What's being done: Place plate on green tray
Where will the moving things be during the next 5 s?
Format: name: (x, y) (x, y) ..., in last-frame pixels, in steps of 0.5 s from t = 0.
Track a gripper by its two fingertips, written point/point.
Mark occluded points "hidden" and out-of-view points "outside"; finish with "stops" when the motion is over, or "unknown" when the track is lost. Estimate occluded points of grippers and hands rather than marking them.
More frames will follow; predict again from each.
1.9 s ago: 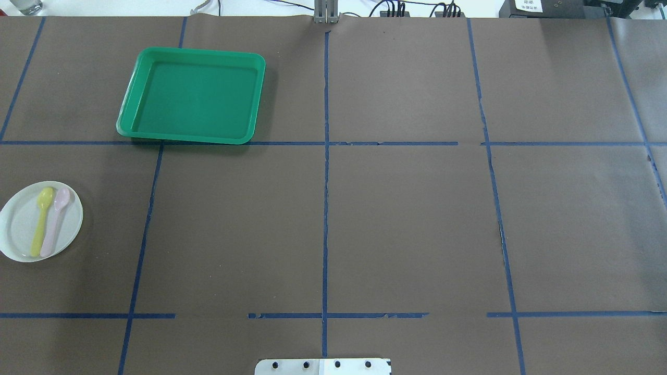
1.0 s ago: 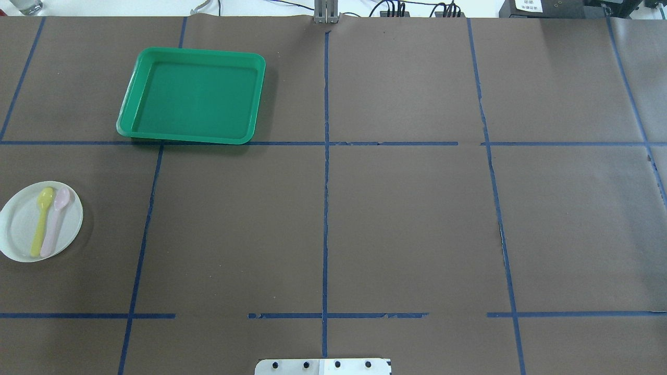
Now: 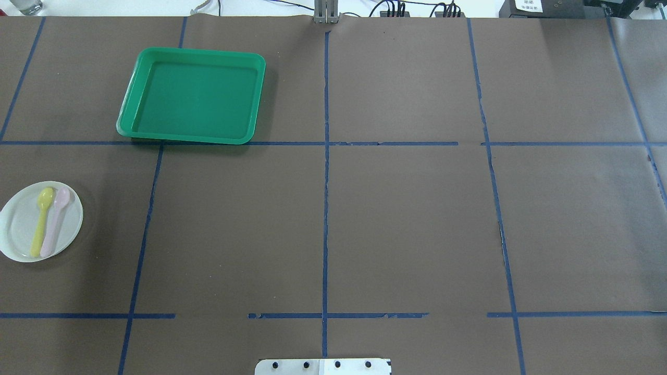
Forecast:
white plate: (40, 221) (40, 221) (40, 221) (40, 221) (40, 221) (40, 221) (40, 221) (40, 221) (38, 222) (25, 218) (50, 168)
yellow plastic spoon: (42, 219) (42, 219) (42, 219) (42, 219) (42, 219) (42, 219) (42, 219) (42, 219) (39, 220) (26, 216) (49, 169)
pink plastic fork: (55, 220) (55, 220) (55, 220) (55, 220) (55, 220) (55, 220) (55, 220) (55, 220) (53, 221) (41, 215) (66, 165)
black robot gripper: outside (25, 184)/(22, 189) (32, 195)/(29, 201) (21, 204)/(19, 209) (19, 207)/(17, 212) (17, 209)/(17, 214) (16, 211)/(16, 215) (12, 211)/(12, 214) (8, 213)/(8, 215) outside (22, 152)/(21, 155)

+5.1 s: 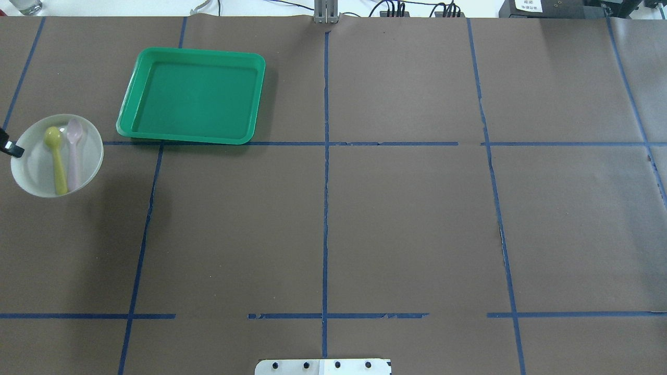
white plate: (57, 155) (107, 102) (157, 81) (172, 90) (187, 98) (194, 102) stops
yellow plastic spoon: (56, 157) (104, 106) (152, 85) (168, 94) (184, 102) (191, 106) stops
pink plastic fork: (74, 152) (121, 99) (170, 79) (184, 87) (199, 95) (205, 98) stops
black robot gripper: (22, 152)/(21, 155) (73, 100)/(72, 103) (123, 80)/(122, 83) (139, 86)/(137, 89) (155, 92)/(153, 95) outside outside outside outside outside outside

